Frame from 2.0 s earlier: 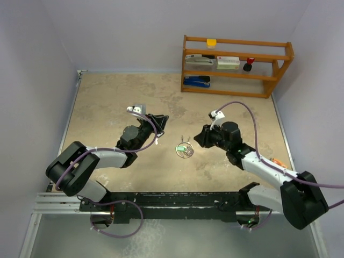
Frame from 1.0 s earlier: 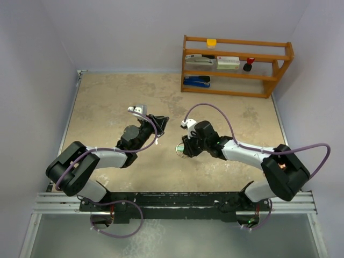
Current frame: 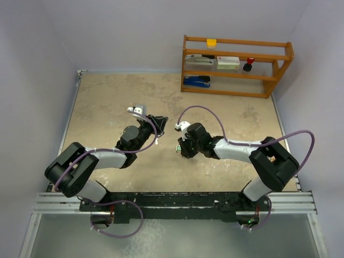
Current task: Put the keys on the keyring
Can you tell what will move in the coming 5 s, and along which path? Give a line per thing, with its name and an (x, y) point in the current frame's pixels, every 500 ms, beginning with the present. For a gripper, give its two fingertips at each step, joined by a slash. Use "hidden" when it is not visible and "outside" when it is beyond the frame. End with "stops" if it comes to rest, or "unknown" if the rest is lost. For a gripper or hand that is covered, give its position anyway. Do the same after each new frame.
large keyring with clips and green tag: (184, 149) (183, 147) (179, 145) (179, 145) (181, 144) (181, 144) (184, 145) (185, 142) (186, 138) (185, 136) (184, 134)
robot's left gripper: (163, 116)/(167, 117) (163, 116)/(167, 117) (162, 116)/(166, 117) (162, 116)/(166, 117) (164, 116)/(167, 117) (176, 121)/(179, 125) (180, 123)/(183, 128) (181, 123)/(184, 129) (184, 121)/(186, 125) (185, 118)/(186, 122) (185, 120)/(185, 120)
robot's right gripper: (181, 153)/(183, 152) (182, 151)/(182, 151) (177, 150)/(178, 149) (179, 149)/(179, 149) (181, 142)/(181, 142) (177, 134)/(177, 134) (182, 133)/(182, 133) (184, 132)/(184, 132) (185, 127)/(185, 127) (185, 124)/(185, 124) (184, 123)/(184, 123)

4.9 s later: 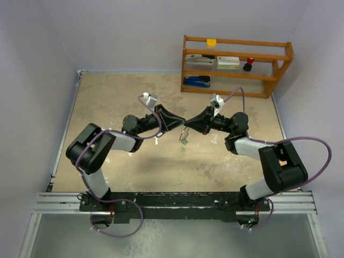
large keyring with clips and green tag: (184, 134) (184, 134) (184, 134) (185, 130) (184, 126) (183, 126) (183, 128) stops
robot's left gripper: (185, 120)/(185, 120) (185, 119)/(185, 120) (185, 119)/(185, 119) (184, 115)/(184, 115) (182, 109)/(182, 109) (184, 110)/(184, 110) stops
robot's right gripper: (184, 123)/(184, 123) (184, 123)/(184, 122) (185, 123)/(185, 121) (198, 117)/(202, 113) (191, 126)/(195, 122) (185, 125)/(189, 121) (185, 122)/(189, 118) (183, 122)/(187, 118) (183, 121)/(187, 117) (183, 119)/(186, 117) (184, 117)/(184, 117)

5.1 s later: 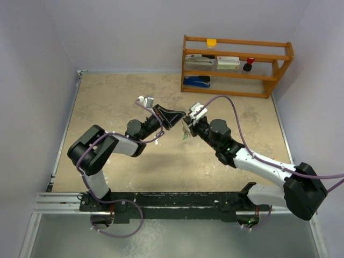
large keyring with clips and green tag: (186, 128) (186, 131) (187, 133) (187, 134) (188, 134) (188, 135) (188, 136) (187, 141) (186, 145) (184, 146) (184, 148)
robot's left gripper: (185, 112)/(185, 113) (185, 115)/(186, 115) (186, 118)/(186, 118) (186, 118)/(187, 118) (187, 118)/(187, 118) (187, 119)/(188, 119) (186, 118)/(188, 120) (172, 103)/(175, 104) (163, 117)/(167, 117) (160, 122)/(164, 123) (158, 128)/(162, 129)
robot's right gripper: (185, 117)/(185, 117) (186, 120)/(186, 120) (186, 123)/(187, 122) (185, 124)/(186, 122) (186, 123)/(186, 123) (187, 124)/(187, 124) (189, 123)/(189, 123) (188, 128)/(188, 128) (182, 132)/(182, 132) stops

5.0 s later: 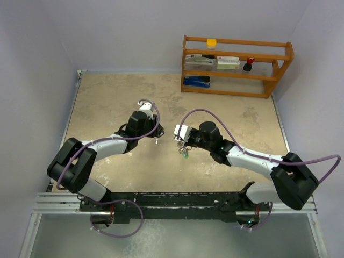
silver key with black tag: (159, 137) (159, 137) (159, 137) (159, 137) (160, 137) (160, 138) (160, 138) (160, 137) (160, 137) (160, 137) (163, 129)
robot's left gripper: (159, 128)/(162, 128) (154, 131)/(157, 131) (153, 133)/(156, 133) (154, 134)/(157, 134) (156, 134)/(156, 134) (159, 128)/(160, 128) (161, 125)/(164, 125) (156, 131)/(160, 131) (156, 133)/(159, 133) (158, 132)/(158, 132) (164, 123)/(164, 123)

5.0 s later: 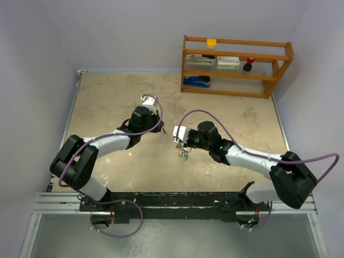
large keyring with clips and green tag: (184, 149) (182, 149) (182, 150) (179, 152) (175, 152) stops
silver key with black tag: (162, 129) (166, 136) stops
robot's left gripper: (163, 123)/(164, 123) (169, 120)/(170, 120) (159, 126)/(166, 125) (153, 129)/(161, 128) (151, 131)/(158, 130) (156, 133)/(162, 132) (156, 135)/(161, 134) (155, 136)/(160, 135) (157, 135)/(160, 135) (159, 135)/(159, 135) (158, 124)/(159, 124)
robot's right gripper: (181, 136)/(181, 136) (177, 136)/(177, 136) (177, 136)/(177, 136) (174, 138)/(174, 138) (170, 140)/(170, 140) stops

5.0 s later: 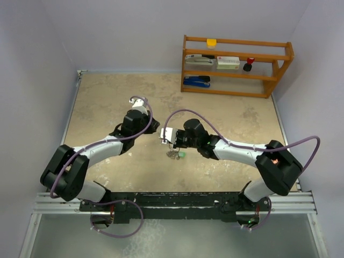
robot's left gripper: (158, 123)/(159, 123) (154, 130)/(164, 129) (158, 130)/(159, 130) (152, 106)/(152, 105) (156, 100)/(156, 100) (154, 97)/(153, 97) (146, 112)/(149, 104) (143, 132)/(154, 128) (146, 133)/(158, 129) (152, 132)/(161, 129) (157, 132)/(162, 131)

